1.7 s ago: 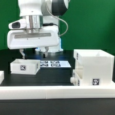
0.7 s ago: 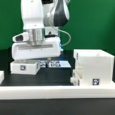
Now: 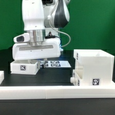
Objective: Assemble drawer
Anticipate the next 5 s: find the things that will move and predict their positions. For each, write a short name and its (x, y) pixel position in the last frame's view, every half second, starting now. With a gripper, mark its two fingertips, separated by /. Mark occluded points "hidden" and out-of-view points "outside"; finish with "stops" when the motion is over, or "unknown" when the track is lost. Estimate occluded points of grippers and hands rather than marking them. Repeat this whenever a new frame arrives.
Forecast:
small white drawer with knob: (25, 67) (31, 66) (37, 64) (41, 63) (43, 64) (48, 66) (56, 67) (61, 67) (62, 67) (63, 68) (64, 69)
gripper: (33, 69)/(42, 68) (38, 68)/(39, 68) (49, 63)/(50, 63) (51, 62)/(52, 61) (49, 64)/(50, 64) (50, 65)/(50, 64) (50, 65)/(50, 65) (52, 66)/(52, 66) (55, 67)/(55, 66) (55, 66)/(55, 66) (56, 68)/(56, 67)

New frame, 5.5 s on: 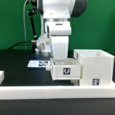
small white drawer with knob: (65, 69) (65, 69) (68, 69) (70, 69) (72, 69) (74, 69) (73, 69) (70, 69) (70, 69) (72, 69) (73, 69)
large white drawer cabinet: (93, 68) (93, 68) (93, 68) (93, 68) (93, 68) (93, 68) (92, 68) (89, 67) (89, 67) (91, 68) (92, 68)
gripper: (57, 67)/(57, 67) (58, 67)/(58, 67) (59, 67)/(59, 67) (62, 67)/(62, 67) (65, 67)/(65, 67) (67, 69)/(64, 64) (63, 62)/(60, 57) (56, 61)/(53, 57) (45, 68)/(43, 62) (46, 75)/(44, 68) (50, 76)/(48, 70)

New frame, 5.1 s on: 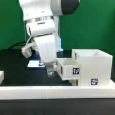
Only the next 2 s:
small white drawer with knob: (73, 69) (79, 69) (84, 69) (88, 69) (90, 69)
gripper: (51, 75)/(48, 71) (60, 76)/(57, 71) (68, 76)/(64, 71) (77, 76)/(72, 71) (67, 77)/(63, 71)

